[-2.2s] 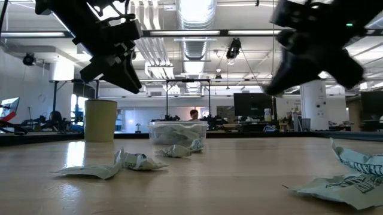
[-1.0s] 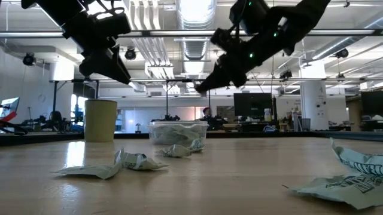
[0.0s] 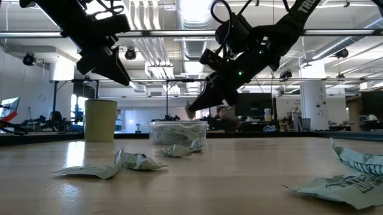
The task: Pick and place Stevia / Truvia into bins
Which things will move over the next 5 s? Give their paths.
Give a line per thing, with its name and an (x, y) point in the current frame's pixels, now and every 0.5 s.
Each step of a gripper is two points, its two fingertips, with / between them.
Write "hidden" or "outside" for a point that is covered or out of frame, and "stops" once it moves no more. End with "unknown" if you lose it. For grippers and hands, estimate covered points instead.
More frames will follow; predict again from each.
green sweetener packet: (190, 111) (180, 119) stops
green sweetener packet: (175, 151) (175, 151) (175, 151) (175, 151) (175, 151) (175, 151) (175, 150) (176, 150) (176, 134) (176, 118) (174, 113)
robot's left gripper: (128, 79)/(128, 82) (130, 81)/(130, 84) (141, 85)/(138, 86) (159, 101)/(149, 101) (173, 141)/(164, 144) (178, 145)/(170, 148) (175, 151)/(169, 154) (173, 152)/(173, 152) (175, 127)/(175, 127) (177, 105)/(177, 105) (174, 114)/(174, 114)
robot's right gripper: (190, 110)/(190, 110) (200, 102)/(199, 100) (244, 99)/(242, 99) (251, 104)/(248, 105) (251, 105)/(249, 105) (251, 105)/(249, 105) (251, 105)/(249, 105) (251, 105)/(249, 105) (251, 105)/(249, 105) (248, 104)/(246, 104) (246, 102)/(244, 103)

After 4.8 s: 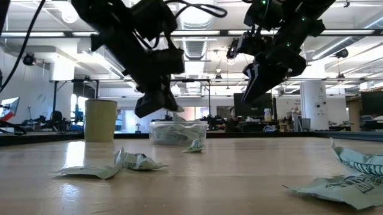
green sweetener packet: (177, 109) (171, 120) (168, 124) stops
robot's left gripper: (175, 108)/(175, 108) (172, 118)/(172, 118) (169, 116)/(168, 120) (163, 92)/(164, 99) (142, 68)/(143, 72) (138, 64)/(137, 67) stops
robot's right gripper: (246, 102)/(245, 103) (246, 102)/(244, 103) (245, 102)/(244, 102) (239, 99)/(238, 99) (220, 94)/(217, 94) (203, 134)/(200, 134) (199, 145)/(197, 145) (209, 140)/(205, 140) (203, 136)/(200, 136) (201, 135)/(193, 134) (200, 137)/(191, 136)

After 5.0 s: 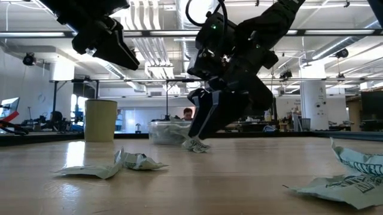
green sweetener packet: (196, 146) (196, 146) (196, 146) (197, 146) (202, 145) (202, 139) (195, 124) (190, 118) (188, 119) (187, 122) (187, 123)
robot's left gripper: (138, 64)/(137, 67) (138, 64)/(137, 67) (138, 64)/(137, 67) (138, 64)/(137, 67) (138, 64)/(137, 67) (134, 72)/(132, 77) stops
robot's right gripper: (200, 137)/(191, 136) (197, 138)/(188, 137) (196, 140)/(188, 138) (194, 140)/(190, 139) (195, 141)/(195, 141) (195, 133)/(195, 133) (189, 114)/(189, 114) (187, 111)/(187, 111) (187, 114)/(187, 114) (188, 116)/(188, 115) (196, 99)/(195, 96)

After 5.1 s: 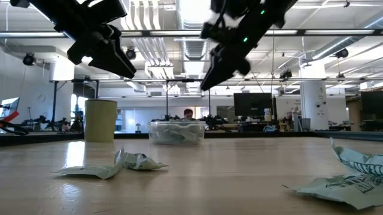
robot's left gripper: (134, 71)/(133, 75) (131, 78)/(126, 79) (71, 99)/(58, 95) outside outside outside outside outside outside outside (22, 130)/(20, 131)
robot's right gripper: (202, 90)/(201, 89) (264, 83)/(260, 84) (287, 93)/(284, 95) (285, 91)/(282, 93) (285, 91)/(282, 93) (283, 89)/(280, 90) stops

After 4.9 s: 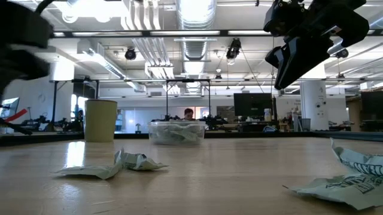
green sweetener packet: hidden (127, 102) (162, 102) (167, 109) (171, 112) (170, 124) (169, 124) (167, 124) stops
robot's left gripper: outside (132, 101)/(132, 101) (168, 99)/(168, 99) (172, 106)/(172, 107) (175, 107)/(175, 108) (169, 105)/(170, 111) (158, 113)/(156, 119) (151, 93)/(148, 98) (143, 75)/(136, 79) (137, 72)/(129, 75) (137, 72)/(129, 75)
robot's right gripper: (281, 87)/(278, 88) (280, 86)/(277, 87) (280, 86)/(277, 87) (279, 86)/(276, 87) (279, 85)/(276, 86) (279, 85)/(276, 86) (295, 84)/(291, 86) (334, 73)/(328, 76) outside outside outside

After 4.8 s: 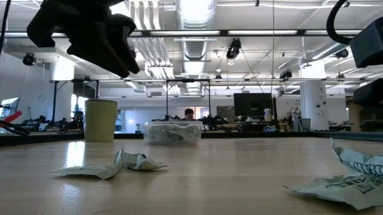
green sweetener packet: hidden hidden hidden hidden hidden (321, 122) (270, 109) (219, 97) (187, 92) (185, 104) (185, 110)
robot's left gripper: (137, 72)/(129, 75) (136, 73)/(128, 76) (133, 81)/(125, 85) (134, 79)/(126, 83) (134, 79)/(126, 84) (135, 79)/(126, 83) (130, 78)/(123, 83) (114, 70)/(109, 73) stops
robot's right gripper: outside outside outside/(382, 163) outside/(368, 161) (376, 164)/(376, 164) (326, 128)/(326, 128) (245, 81)/(245, 81) (203, 84)/(203, 84) (188, 95)/(188, 95) (187, 106)/(187, 106) (187, 106)/(187, 106)

